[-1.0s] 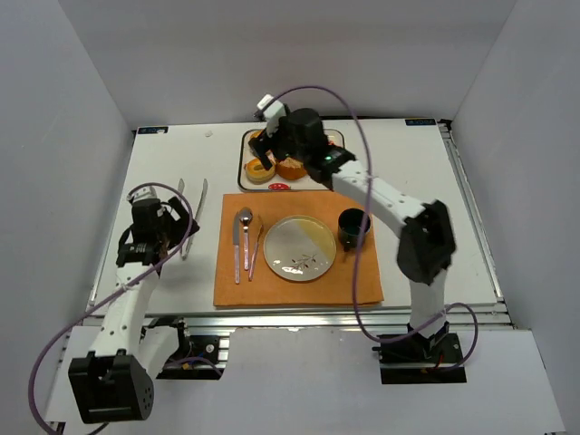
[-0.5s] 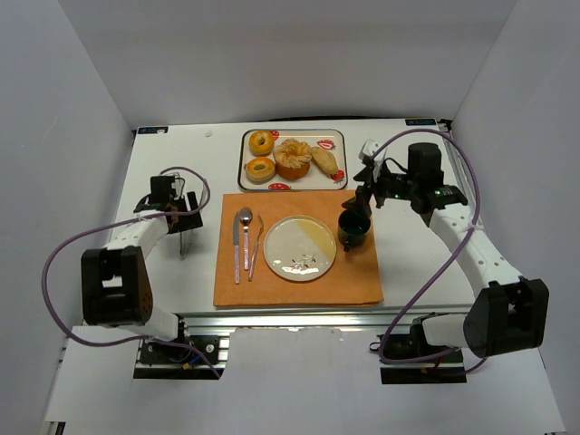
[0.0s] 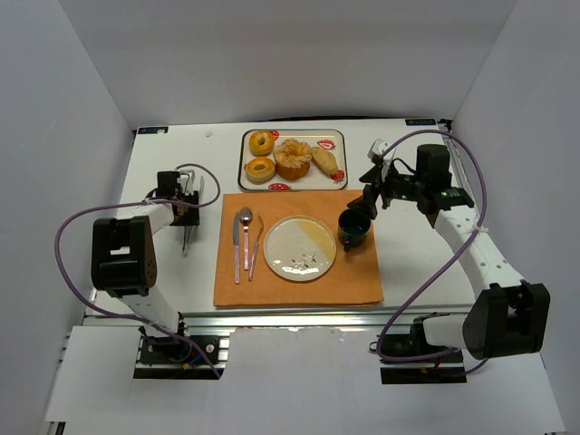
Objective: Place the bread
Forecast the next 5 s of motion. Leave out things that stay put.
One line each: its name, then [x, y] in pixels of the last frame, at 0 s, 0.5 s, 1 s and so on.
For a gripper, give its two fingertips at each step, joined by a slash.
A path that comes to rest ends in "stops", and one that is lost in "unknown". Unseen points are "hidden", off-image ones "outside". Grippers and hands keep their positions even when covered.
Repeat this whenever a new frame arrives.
large round orange bread: [293, 159] [293, 159] [293, 159] [293, 159] [293, 159] [293, 159] [293, 158] [293, 158] [292, 156] [289, 132] [293, 165]
metal tongs: [190, 216] [198, 188] [261, 168] [261, 161] [258, 167] [261, 169] [265, 168] [267, 169] [266, 174] [263, 155] [260, 186]
robot's left gripper: [186, 223]/[198, 222] [198, 209]/[200, 208] [267, 175]/[272, 170] [262, 170]/[270, 163] [256, 177]/[266, 170] [259, 180]/[270, 173] [263, 178]/[273, 170] [266, 178]/[273, 172] [269, 180]/[271, 178] [265, 160]/[267, 158] [262, 203]/[263, 201]
robot's right gripper: [347, 204]/[359, 180] [353, 199]/[366, 176] [356, 197]/[370, 175] [359, 197]/[373, 175] stops

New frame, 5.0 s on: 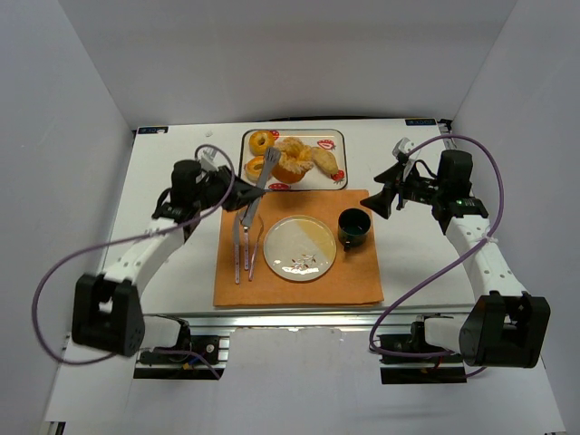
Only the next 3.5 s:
large round orange bread: [293, 165] [300, 211] [307, 230] stops
metal tongs: [260, 186] [261, 237] [264, 253] [264, 255] [259, 249] [236, 240] [196, 218] [197, 218]
robot's left gripper: [263, 193]/[264, 192] [263, 246]/[265, 244] [266, 262]/[268, 260] [261, 267]/[268, 261] [254, 258]/[262, 252] [234, 239]/[237, 237] [193, 227]/[197, 226] [184, 227]/[208, 222]
robot's right gripper: [360, 200]/[374, 179] [359, 199]/[372, 177] [359, 199]/[372, 178] [359, 199]/[371, 178] [359, 200]/[371, 179] [358, 209]/[367, 185] [343, 226]/[347, 199] [339, 214]/[351, 191]

